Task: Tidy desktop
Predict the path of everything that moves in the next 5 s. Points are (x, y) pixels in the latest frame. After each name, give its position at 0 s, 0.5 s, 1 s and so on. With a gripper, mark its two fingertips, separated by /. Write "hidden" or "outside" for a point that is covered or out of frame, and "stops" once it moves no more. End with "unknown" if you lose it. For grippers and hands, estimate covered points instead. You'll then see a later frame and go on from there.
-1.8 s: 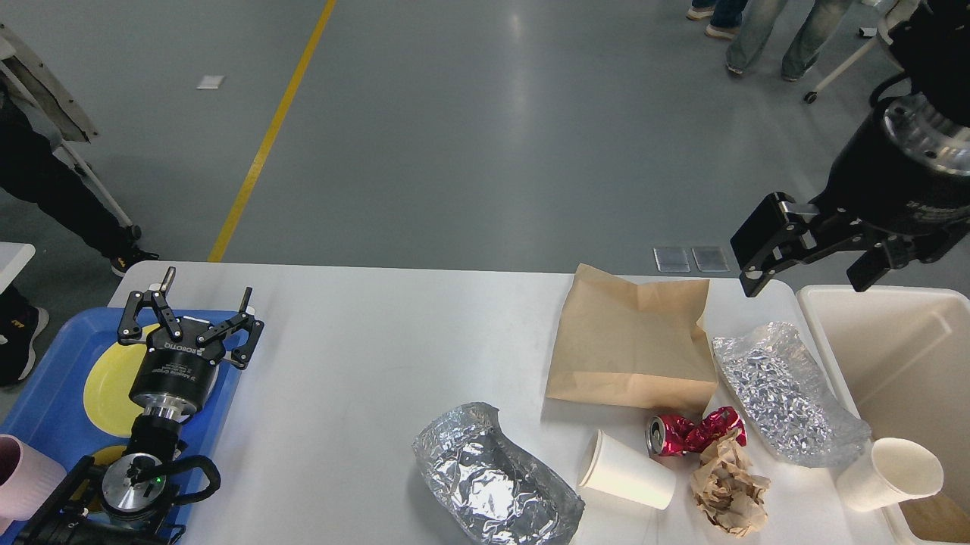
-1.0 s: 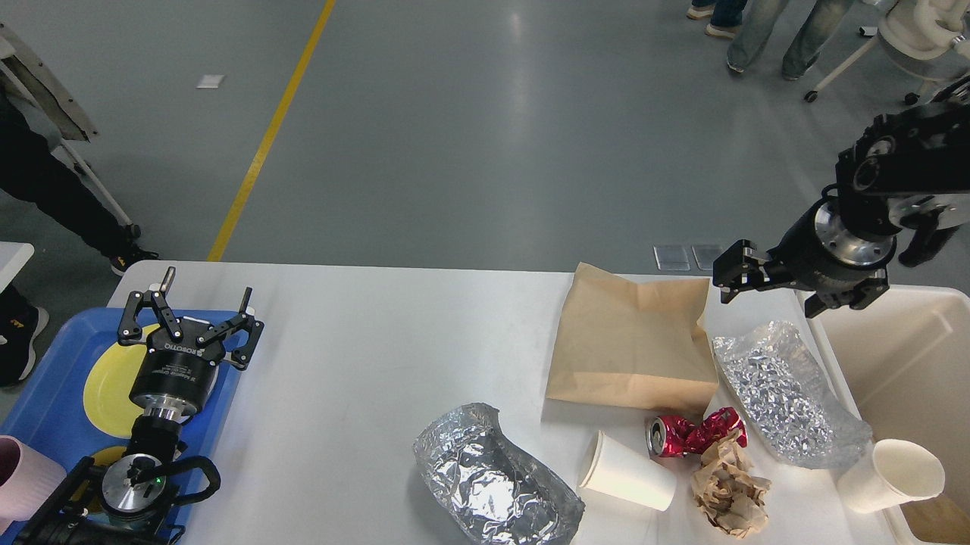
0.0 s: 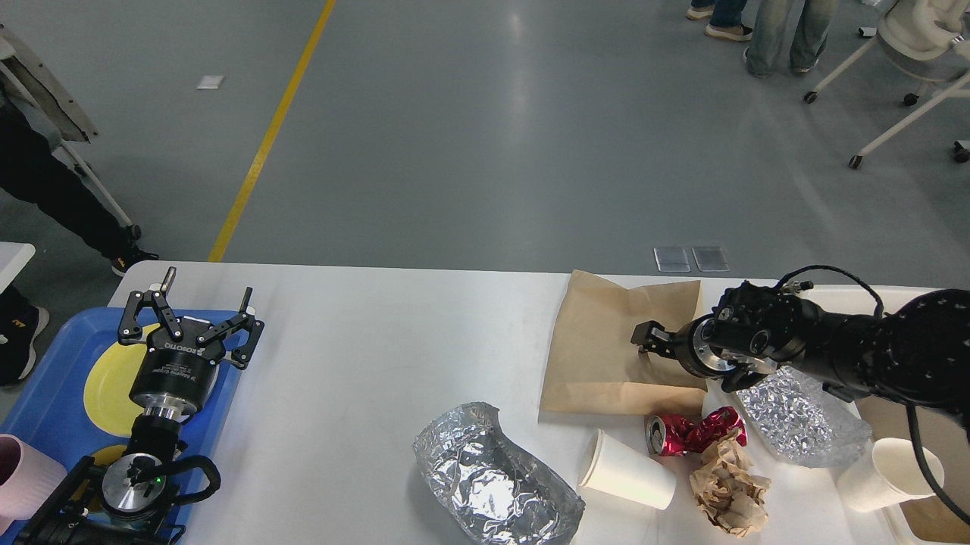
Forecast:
brown paper bag: (624, 348) (627, 347) (629, 345) (622, 316) (670, 282) (735, 243) (900, 198) (967, 312) (954, 354) (942, 397) (933, 428)
robot's right gripper: (643, 351)/(697, 373) (654, 381)/(654, 381) (652, 383)/(652, 383) (629, 361)/(629, 361) (698, 297)/(698, 297) (777, 279)/(777, 279) (957, 238)/(957, 238) outside outside (949, 485)/(949, 485) (924, 466)/outside

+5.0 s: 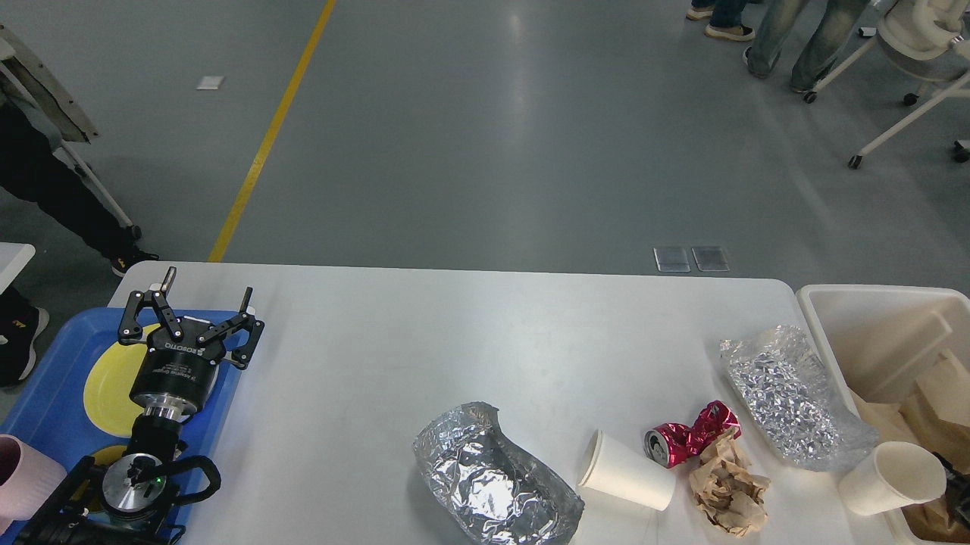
brown paper bag: (934, 427) (925, 448) stops
silver foil tray: (494, 478) (494, 478) (494, 478) (494, 478) (494, 478) (494, 478) (494, 478) (494, 478) (494, 478) (500, 477) (534, 419)
robot's right gripper: (925, 469)/outside (932, 464)/outside (968, 403)/outside (944, 305)/outside (837, 252)/(935, 269) (684, 303)/(782, 306) (605, 351)/(687, 354) (518, 418)/(579, 399) (490, 474)/(542, 447) (528, 454)/(528, 454) (531, 465)/(531, 465)

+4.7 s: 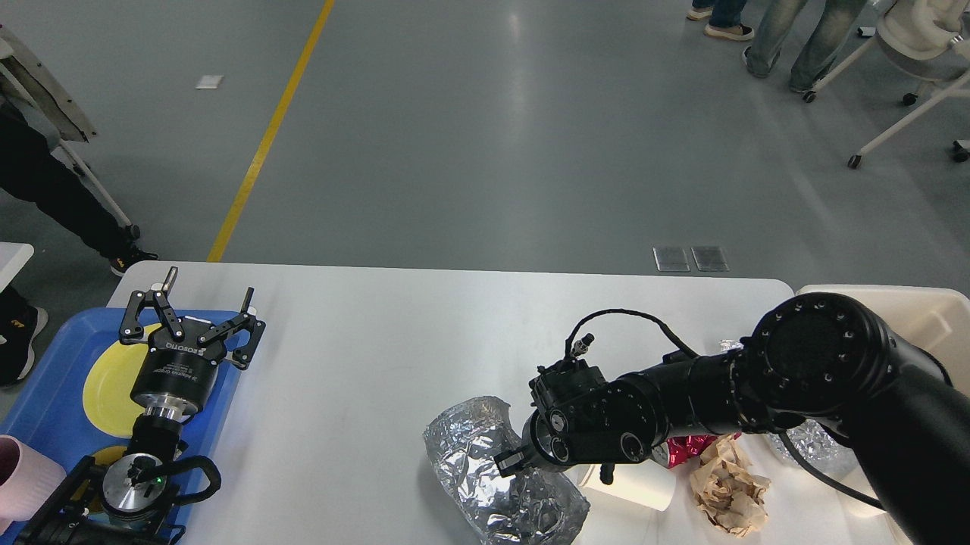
brown paper bag: (918, 445) (918, 445) (918, 445) (918, 445) (918, 445) (918, 445) (918, 445) (918, 445) (915, 441) (912, 424) (912, 424)
silver foil tray: (503, 477) (553, 383) (603, 289) (681, 211) (866, 202) (960, 278) (956, 362) (952, 435) (953, 483) stops
robot's right gripper: (529, 458)/(529, 458) (526, 444)/(526, 444) (617, 306)/(617, 306) (744, 212)/(744, 212) (961, 208)/(961, 208) outside outside outside outside outside (830, 225)/(912, 244)

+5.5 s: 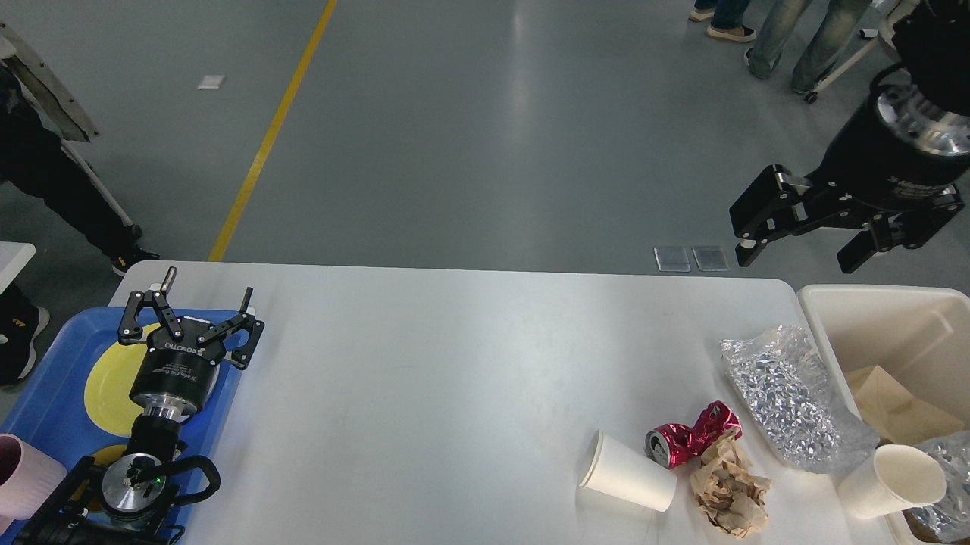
crinkled foil sheet: (796, 400) (796, 400) (796, 400) (796, 400) (796, 400) (796, 400) (793, 409) (782, 406) (782, 336) (831, 306) (907, 277)
white paper cup: (893, 478) (893, 478) (893, 478) (893, 478) (893, 478) (893, 478) (894, 484) (906, 515) stops
robot's right gripper: (730, 272)/(825, 275) (718, 280)/(812, 287) (725, 296)/(815, 311) (764, 363)/(835, 371) (727, 394)/(788, 398) (729, 393)/(750, 394) (740, 400)/(740, 400) (732, 390)/(732, 390) (725, 316)/(725, 316) (729, 270)/(729, 270) (832, 224)/(832, 224)

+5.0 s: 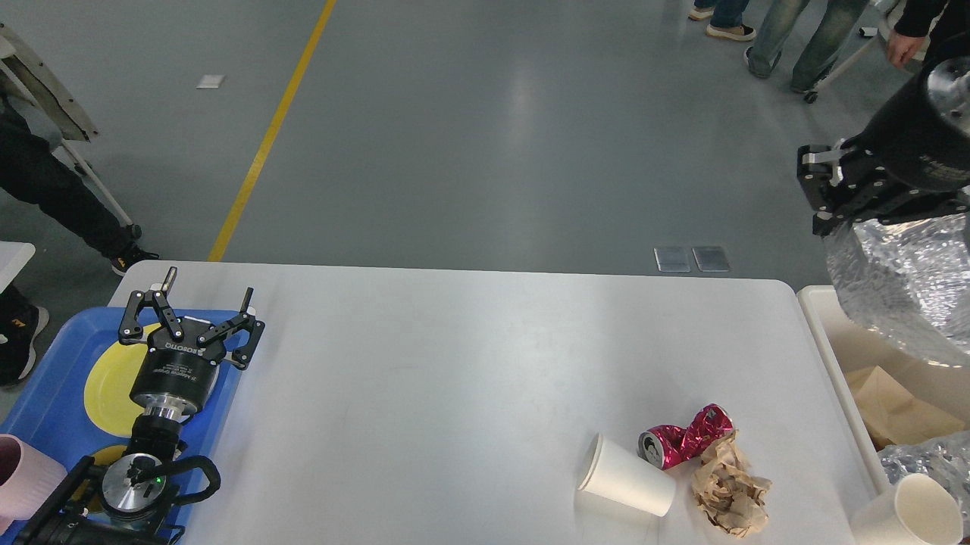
crinkled foil sheet: (906, 277) (967, 342) (968, 424) hidden hidden hidden hidden hidden hidden hidden hidden
robot's right gripper: (831, 224)/(831, 224) outside (967, 380)/(967, 380) (925, 402)/outside (918, 378)/outside (827, 297)/(899, 314) (751, 323)/(842, 327) (761, 325)/(858, 329) (752, 328)/(849, 333) (732, 311)/(831, 319) (731, 306)/(830, 317)

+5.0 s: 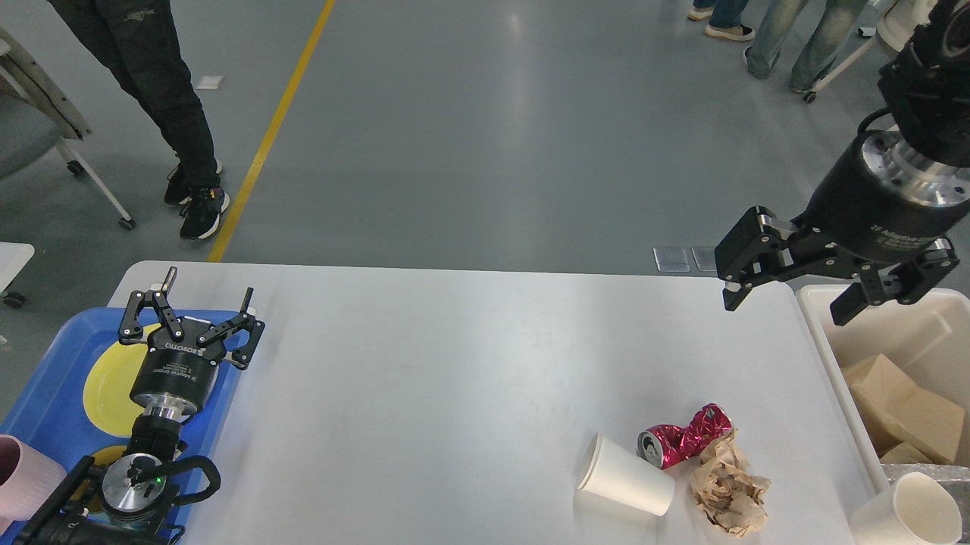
white paper cup: (906, 515) (906, 515) (906, 515) (906, 515) (906, 515) (900, 512) (890, 509) (946, 421) (952, 362) hidden hidden
robot's right gripper: (731, 305)/(830, 317) (783, 306)/(886, 324) (942, 406)/outside (968, 476)/outside (917, 520)/outside (909, 543)/(909, 543) (901, 541)/(901, 541) outside outside outside outside

